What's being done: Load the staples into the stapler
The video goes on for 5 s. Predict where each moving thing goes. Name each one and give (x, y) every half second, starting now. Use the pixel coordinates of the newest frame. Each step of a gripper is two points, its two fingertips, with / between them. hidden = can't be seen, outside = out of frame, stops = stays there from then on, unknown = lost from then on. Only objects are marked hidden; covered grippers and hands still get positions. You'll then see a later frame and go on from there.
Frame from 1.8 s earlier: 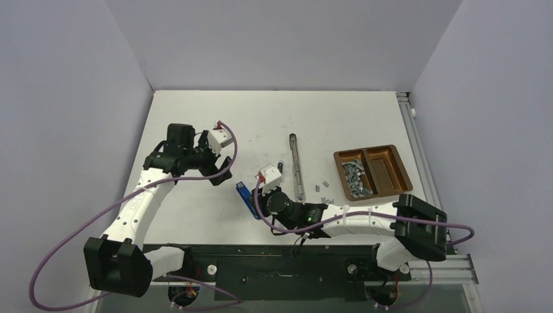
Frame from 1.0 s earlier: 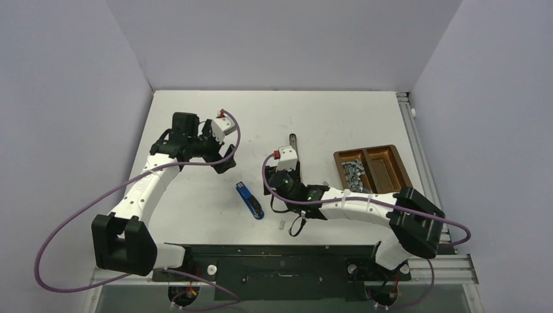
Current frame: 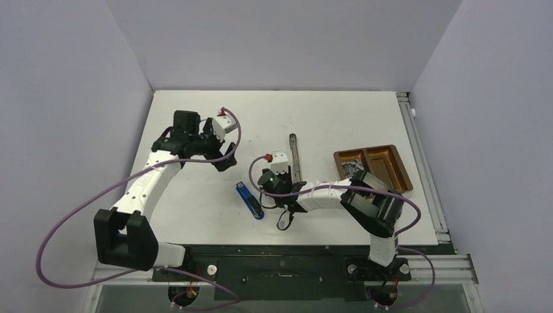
robot's left gripper: (222, 145)/(236, 162) (224, 145)/(237, 161) (231, 149)/(244, 165) (245, 159)/(256, 170) (254, 158)/(267, 169) (245, 153)/(260, 162) (250, 165)/(264, 176) (258, 165)/(268, 179) (253, 161)/(264, 176) (242, 148)/(256, 162) (245, 144)/(258, 159)
robot's right gripper: (270, 183)/(281, 181) (274, 184)/(280, 183) (277, 193)/(282, 191) (273, 194)/(277, 191) (271, 194)/(275, 191) (270, 194)/(275, 191) (269, 194)/(274, 191) (269, 194)/(274, 191) (264, 200)/(276, 193) (271, 192)/(285, 186) (290, 190)/(309, 187)

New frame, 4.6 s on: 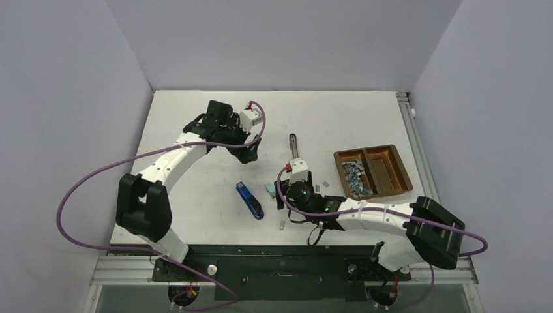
grey and black stapler: (296, 168) (296, 168) (296, 168) (296, 168) (296, 168) (296, 168) (291, 170) (285, 176) (279, 182) (287, 182) (292, 182)
robot's left gripper: (243, 143)/(257, 158) (251, 151)/(263, 167) (263, 166)/(272, 185) (265, 170)/(272, 190) (265, 163)/(272, 184) (249, 133)/(263, 153) (240, 134)/(256, 151) (242, 147)/(252, 166) (262, 144)/(262, 164) (272, 142)/(268, 162) (281, 147)/(273, 161)
robot's right gripper: (277, 193)/(296, 187) (292, 190)/(309, 186) (297, 191)/(313, 189) (304, 190)/(320, 190) (300, 192)/(318, 191) (293, 187)/(307, 185) (294, 188)/(299, 187) (289, 204)/(294, 202) (290, 206)/(295, 203) (297, 203)/(301, 201) (298, 203)/(303, 202)

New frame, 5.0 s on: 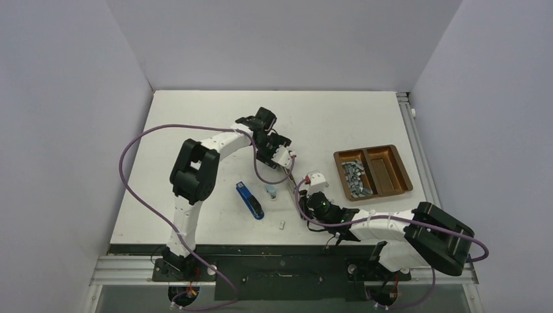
robot's left gripper: (281, 148)/(273, 161) (286, 151)/(277, 159) (283, 155)/(277, 159) (281, 145)/(275, 149) (290, 150)/(285, 153) (293, 165)/(290, 166) (291, 172)/(270, 182) (263, 142)/(253, 167) (209, 118)/(226, 140) (200, 148)/(221, 158) (193, 164)/(215, 168)
robot's right gripper: (299, 203)/(303, 202) (300, 204)/(304, 202) (299, 203)/(304, 201) (295, 199)/(300, 197) (290, 191)/(295, 189) (287, 186)/(292, 185) (286, 182)/(291, 181) (280, 183)/(295, 180) (280, 178)/(297, 173) (284, 181)/(296, 178) (322, 147)/(345, 151)

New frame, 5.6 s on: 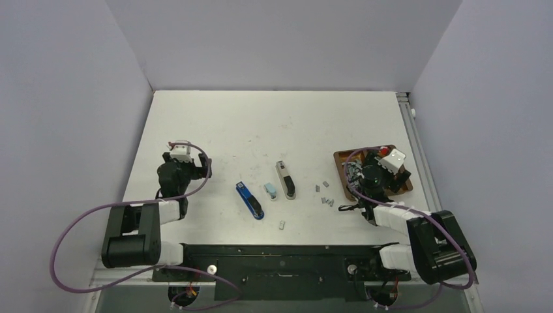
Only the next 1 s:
robot's right gripper: (380, 158)/(403, 172) (367, 160)/(392, 168) (366, 157)/(391, 165)

